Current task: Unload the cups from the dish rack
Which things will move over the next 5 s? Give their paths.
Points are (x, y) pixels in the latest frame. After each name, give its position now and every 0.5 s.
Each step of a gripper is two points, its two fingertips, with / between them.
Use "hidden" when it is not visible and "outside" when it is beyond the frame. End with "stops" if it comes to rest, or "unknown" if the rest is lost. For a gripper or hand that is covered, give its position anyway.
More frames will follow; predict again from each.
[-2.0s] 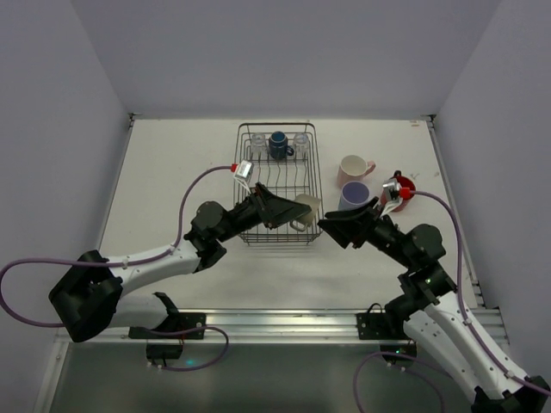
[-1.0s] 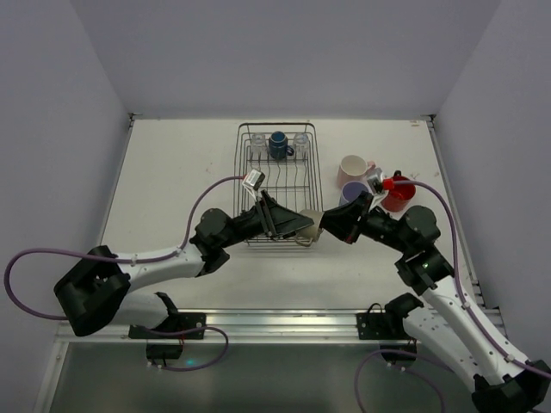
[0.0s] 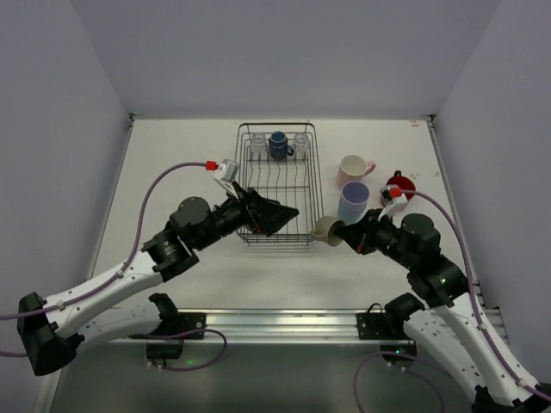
small beige mug: (328, 231) (344, 246) (340, 251) (337, 250) stops
robot's left gripper: (280, 203)/(297, 210) (219, 205)/(249, 215) (213, 216)/(243, 228) (215, 216)/(245, 229) (217, 217)/(246, 230) (218, 214)/(247, 227) (250, 185)/(281, 194) (262, 141)/(286, 144) (252, 137)/(269, 138) stops
robot's right gripper: (338, 230)/(338, 230) (354, 247)/(355, 247) (350, 253)/(351, 254) (346, 251)/(346, 251) (343, 255)/(349, 256) (339, 241)/(356, 243) (347, 222)/(363, 221) (353, 228)/(355, 227) (351, 228)/(353, 227) (344, 227)/(347, 226) (343, 227)/(345, 226)

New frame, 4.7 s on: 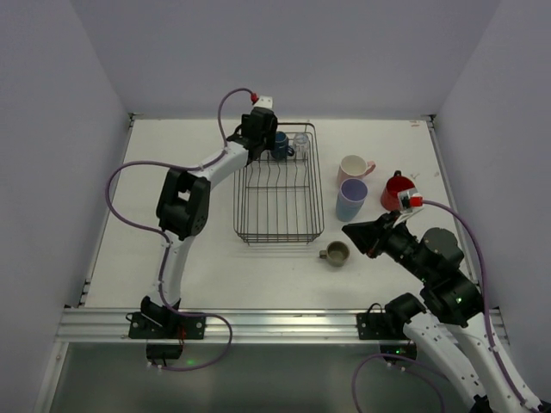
clear glass: hidden hidden (262, 126) (272, 140) (295, 184) (299, 192) (297, 204) (292, 240) hidden (275, 276) (275, 276)
robot's left gripper: (252, 137)/(268, 138) (253, 139)/(267, 140) (252, 119)/(267, 120) (257, 134)/(268, 133) (283, 179)/(289, 179) (290, 192)/(295, 193) (282, 193)/(295, 198) (187, 185)/(219, 190) (159, 204)/(194, 203) (155, 205)/(190, 203) (194, 197)/(225, 201)
robot's right gripper: (344, 227)/(347, 225) (340, 225)/(343, 224) (321, 213)/(331, 208) (312, 203)/(318, 197) (307, 207)/(310, 199) (304, 205)/(306, 200) (297, 207)/(297, 207) (284, 275)/(285, 275) (274, 286)/(274, 286) (264, 287)/(273, 280) (265, 264)/(279, 255)

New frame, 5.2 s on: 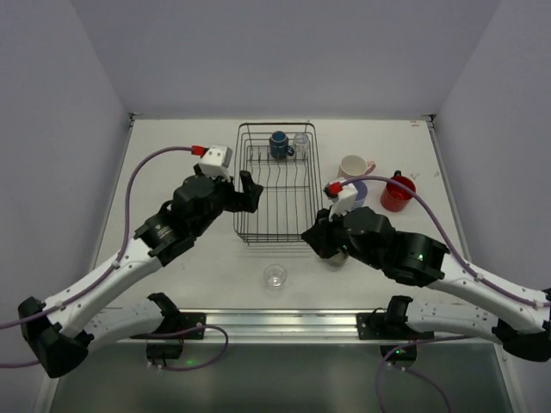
dark blue mug: (280, 145) (280, 145) (280, 145) (280, 145) (279, 145) (276, 140) (273, 145) (274, 166) (279, 177) (285, 184) (290, 191)
robot's left gripper: (232, 181)/(261, 187) (259, 141)/(283, 142) (268, 136)/(292, 138) (267, 136)/(291, 139) (270, 138)/(288, 140) (268, 134)/(286, 136) (263, 120)/(281, 120) (266, 159)/(275, 158) (271, 171)/(274, 167) (286, 185)/(287, 181) (287, 189)/(285, 185)
robot's right gripper: (302, 235)/(303, 235) (320, 231)/(321, 231) (323, 233)/(324, 232) (319, 235)/(320, 234) (318, 235)/(319, 235) (309, 232)/(311, 231) (306, 222)/(310, 220) (305, 210)/(314, 206) (294, 216)/(304, 206) (284, 211)/(295, 200) (279, 205)/(282, 201)

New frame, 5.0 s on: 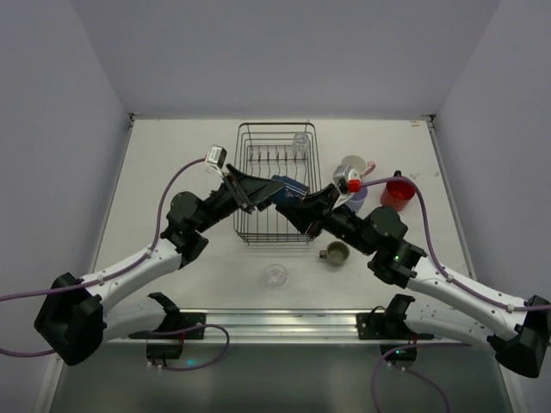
dark blue mug: (290, 191) (311, 209) (381, 230) (386, 229) (376, 230) stops
robot's left gripper: (287, 190)/(285, 184) (267, 193)/(278, 197) (203, 197)/(231, 209) (202, 213)/(230, 225) (202, 212)/(230, 225) (213, 210)/(240, 223) (256, 165)/(283, 172) (293, 127)/(318, 134) (289, 135)/(311, 140) (293, 136)/(310, 141) (295, 134)/(308, 138)
robot's right gripper: (279, 205)/(281, 202) (302, 216)/(304, 214) (370, 228)/(373, 229) (377, 224)/(380, 226) (366, 224)/(371, 226) (369, 206)/(379, 211) (367, 210)/(372, 209) (364, 234)/(369, 230) (359, 235)/(363, 231) (357, 236)/(362, 232) (352, 235)/(356, 232)

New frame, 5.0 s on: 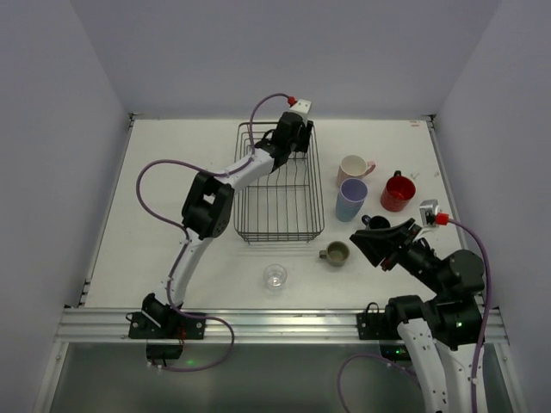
clear glass: hidden (299, 108) (284, 142) (265, 187) (262, 198) (256, 195) (277, 259) (276, 269) stops
robot's left gripper: (295, 134)/(308, 138) (294, 97)/(309, 100) (278, 131)/(288, 131) (248, 182)/(252, 182) (249, 192)/(252, 192) (238, 196)/(251, 199) (171, 201)/(201, 204) (166, 209)/(197, 211) (163, 209)/(194, 211) (163, 209)/(194, 211) (169, 194)/(201, 199)
robot's right gripper: (352, 235)/(356, 231) (346, 223)/(351, 220) (320, 218)/(325, 211) (281, 213)/(286, 203) (258, 212)/(262, 204) (254, 206)/(254, 205) (275, 266)/(276, 265) (271, 278)/(272, 277) (272, 280)/(273, 279) (260, 276)/(275, 264) (329, 229)/(350, 212)

